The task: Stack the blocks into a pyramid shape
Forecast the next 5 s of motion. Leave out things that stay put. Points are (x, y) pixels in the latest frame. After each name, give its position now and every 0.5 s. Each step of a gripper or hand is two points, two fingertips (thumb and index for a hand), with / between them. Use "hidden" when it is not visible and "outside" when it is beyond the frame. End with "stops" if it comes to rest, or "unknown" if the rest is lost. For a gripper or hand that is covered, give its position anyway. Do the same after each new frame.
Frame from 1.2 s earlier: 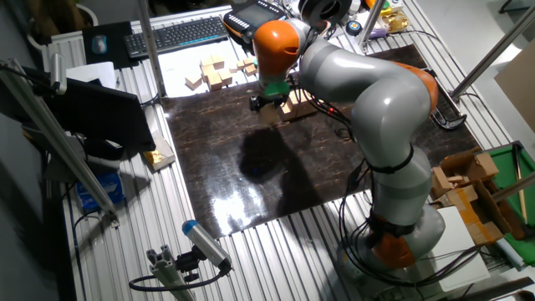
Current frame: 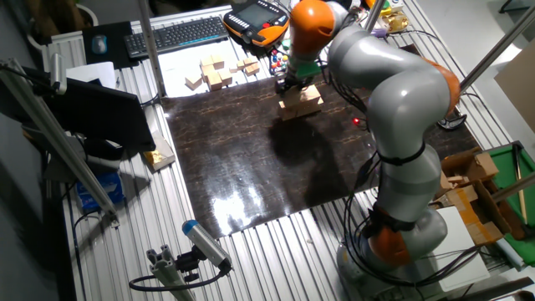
light wooden block: (291, 98) (296, 96) (302, 94) (303, 94) stops
gripper: (282, 95)/(297, 91) (291, 93)/(305, 88) (294, 92)/(308, 88) stops

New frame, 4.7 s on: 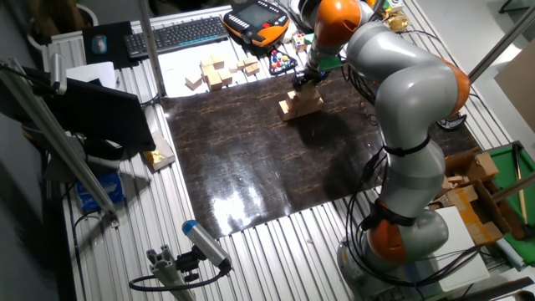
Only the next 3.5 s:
human hand: outside outside outside outside outside outside (191, 1)/(190, 6) (201, 9)/(201, 16)
gripper: (296, 90)/(310, 86) (295, 90)/(311, 86) (295, 90)/(312, 85) (296, 89)/(315, 83) (300, 87)/(318, 83) (304, 89)/(314, 87) (309, 90)/(309, 90) (311, 94)/(311, 94)

